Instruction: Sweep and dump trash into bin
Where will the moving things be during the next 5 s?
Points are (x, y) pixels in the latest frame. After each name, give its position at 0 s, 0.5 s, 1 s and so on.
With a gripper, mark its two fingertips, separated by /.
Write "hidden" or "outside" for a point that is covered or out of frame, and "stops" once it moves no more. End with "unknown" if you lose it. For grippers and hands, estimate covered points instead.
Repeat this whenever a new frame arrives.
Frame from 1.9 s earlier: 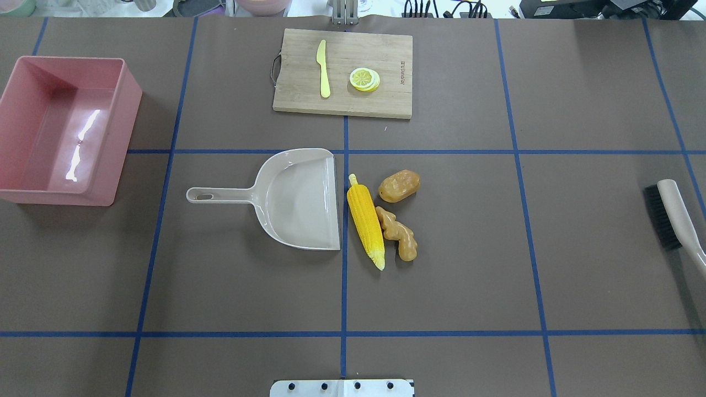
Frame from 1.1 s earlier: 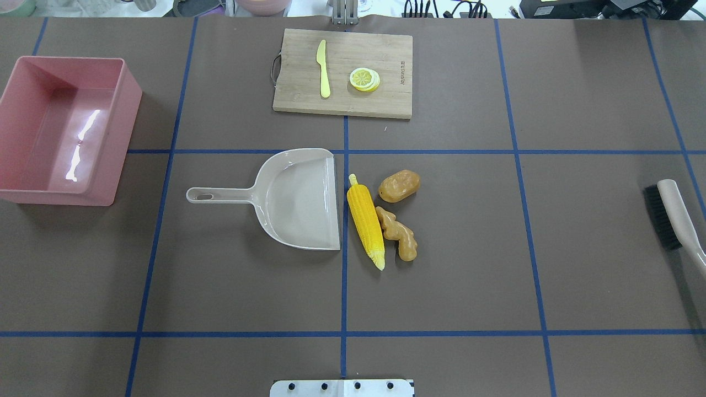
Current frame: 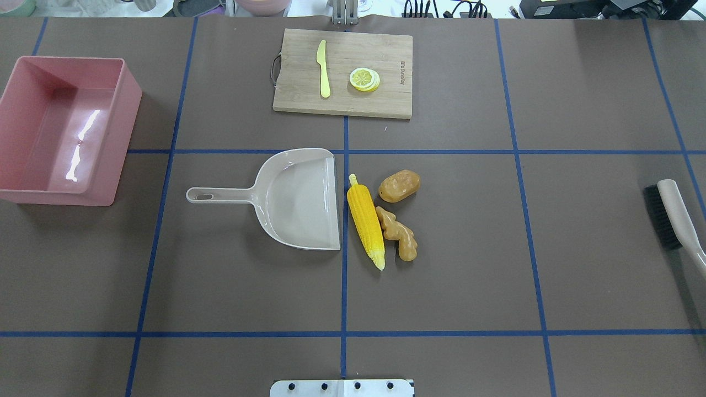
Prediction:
robot's left gripper: outside outside outside outside outside (93, 102)/(111, 130) (178, 102)/(195, 141) (197, 126)/(205, 170) (198, 141)/(200, 186) (216, 164)/(218, 206) (245, 189)/(247, 230)
robot's right gripper: outside outside outside outside outside outside outside outside outside outside (705, 284)/outside

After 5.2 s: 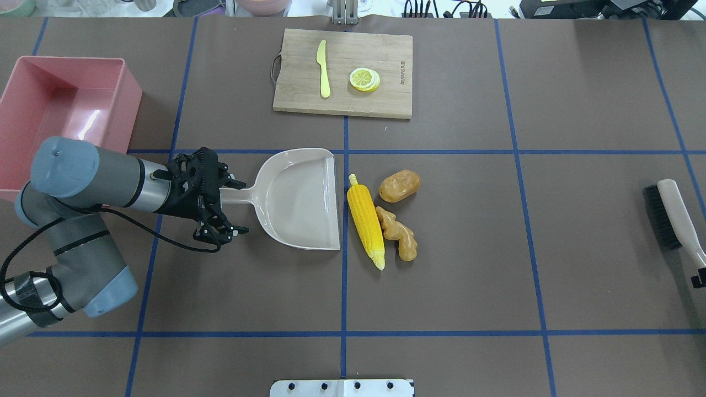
white brush with black bristles: (681, 229) (681, 229) (683, 230) (657, 230) (603, 228) (528, 226) (477, 225) (457, 226) (441, 226) (428, 226) (410, 226)
brown potato: (399, 185) (399, 185) (399, 185) (399, 185) (399, 185) (399, 185) (399, 185) (399, 185) (397, 186) (393, 187) (384, 185)
robot's left gripper: (247, 190)/(248, 232) (239, 180)/(242, 220) (242, 176)/(244, 215) (246, 183)/(246, 221) (247, 185)/(248, 222) (255, 185)/(257, 222) stops
robot's right gripper: (703, 286)/outside outside outside (698, 287)/outside (633, 286)/(646, 285) (537, 280)/(552, 280) (481, 289)/(496, 288) (458, 285)/(473, 283) (448, 276)/(462, 276) (425, 275)/(438, 276) (387, 286)/(400, 287)

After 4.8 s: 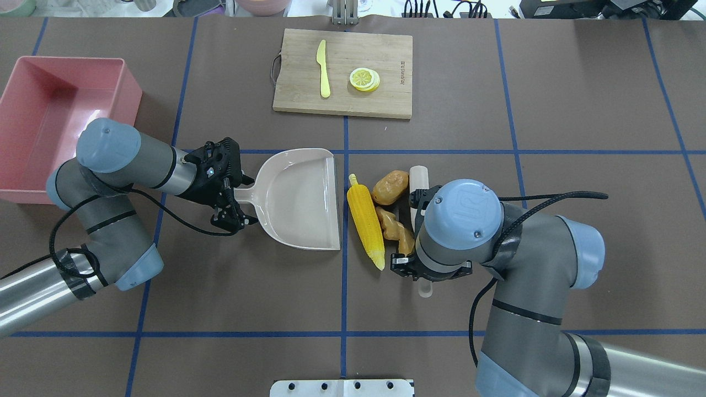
white brush with black bristles: (420, 226) (390, 226) (360, 225) (330, 225) (348, 212) (367, 198) (376, 176) (372, 167) (346, 187) (324, 210) (322, 220)
yellow corn cob: (366, 222) (347, 222) (328, 223) (309, 224) (316, 220) (322, 216) (321, 217) (320, 217) (315, 218) (304, 221) (298, 223)
brown potato: (390, 187) (372, 179) (353, 171) (335, 163) (334, 163) (334, 163) (334, 163) (334, 163) (318, 168) (296, 176) (290, 180)
ginger root: (396, 234) hidden hidden hidden hidden (354, 249) stops
robot's right gripper: (400, 285)/(414, 285) (364, 286)/(378, 287) (339, 283)/(353, 284) (318, 278)/(332, 280) (307, 273)/(322, 275) (355, 249)/(370, 252) (382, 215)/(396, 216) (367, 213)/(380, 212) (349, 241)/(363, 240) (322, 259)/(336, 257) (307, 267)/(322, 266)

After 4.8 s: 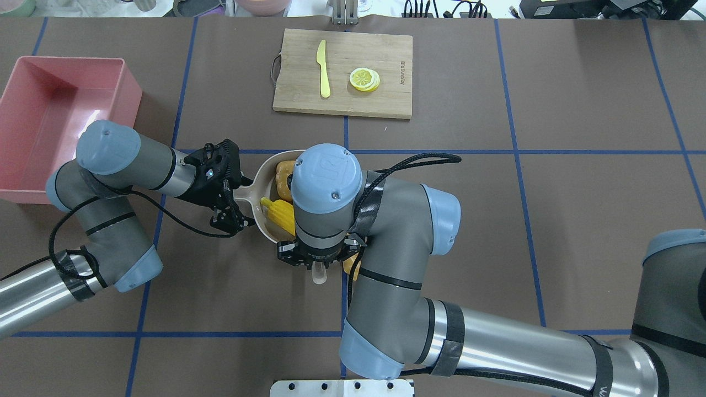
white brush with black bristles: (316, 218) (335, 222) (354, 228) (367, 250) (373, 262) (370, 264) (350, 259) (330, 254) (304, 242) (290, 224) (314, 221)
robot's right gripper: (311, 266)/(325, 265) (311, 266)/(326, 264) (350, 280)/(366, 280) (363, 302)/(378, 305) (364, 316)/(379, 320) (355, 323)/(370, 327) (347, 331)/(362, 335) (319, 319)/(334, 322) (285, 296)/(299, 299) (257, 279)/(272, 283) (286, 276)/(301, 280)

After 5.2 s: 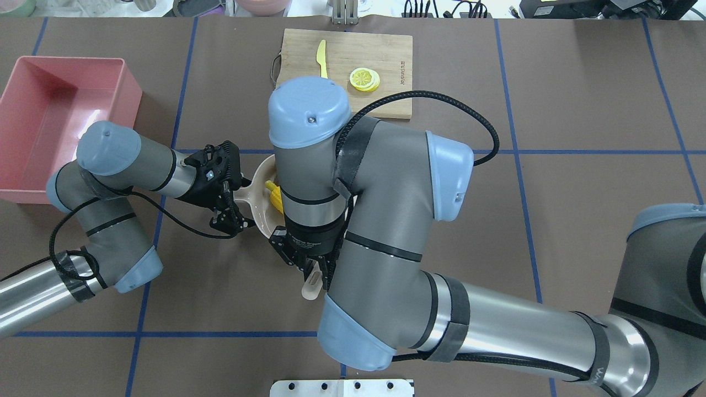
white brush with black bristles: (334, 224) (364, 263) (368, 296) (356, 298) (324, 259) hidden hidden hidden hidden hidden hidden
robot's left gripper: (253, 189)/(255, 225) (254, 189)/(256, 225) (256, 191)/(258, 225) (256, 192)/(258, 224) (257, 193)/(258, 224) (257, 193)/(258, 224) (258, 195)/(259, 223) (259, 200)/(260, 220) (258, 203)/(259, 219) (254, 206)/(254, 220) (252, 207)/(253, 221)
robot's right gripper: (311, 281)/(326, 286) (363, 330)/(379, 335) (366, 362)/(382, 366) (332, 341)/(347, 345) (295, 306)/(310, 310) (272, 291)/(286, 295) (274, 283)/(289, 286) (344, 286)/(360, 289) (357, 315)/(373, 316) (350, 332)/(366, 330) (313, 321)/(328, 318)

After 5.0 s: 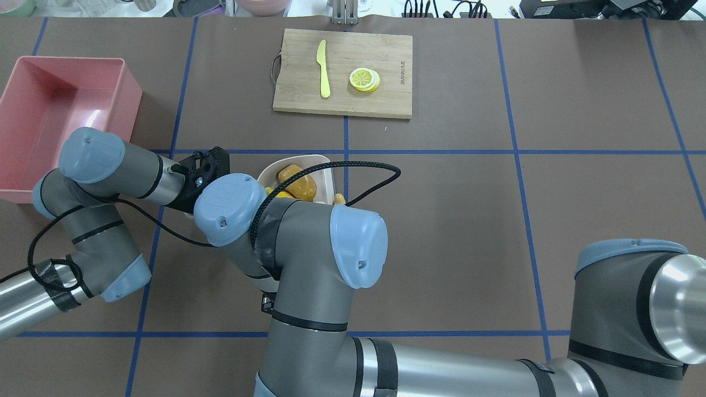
white brush with black bristles: hidden hidden hidden hidden (378, 241) (377, 242) (366, 247) (344, 250) (326, 248) (330, 231) (344, 209)
yellow corn cob: (298, 219) hidden (296, 225) (292, 226) (292, 226) (292, 226) (292, 226) (287, 227) (282, 228) stops
ginger root: (343, 225) (343, 225) hidden (343, 225) (343, 225) (343, 225) (339, 226) hidden hidden hidden (309, 239)
robot's right gripper: (314, 322)/(329, 319) (318, 306)/(334, 303) (378, 293)/(393, 288) (394, 293)/(408, 288) (393, 292)/(407, 287) (393, 292)/(406, 288) (377, 299)/(390, 295) (353, 303)/(367, 298) (337, 303)/(351, 298) (336, 287)/(350, 282) (352, 259)/(366, 254)

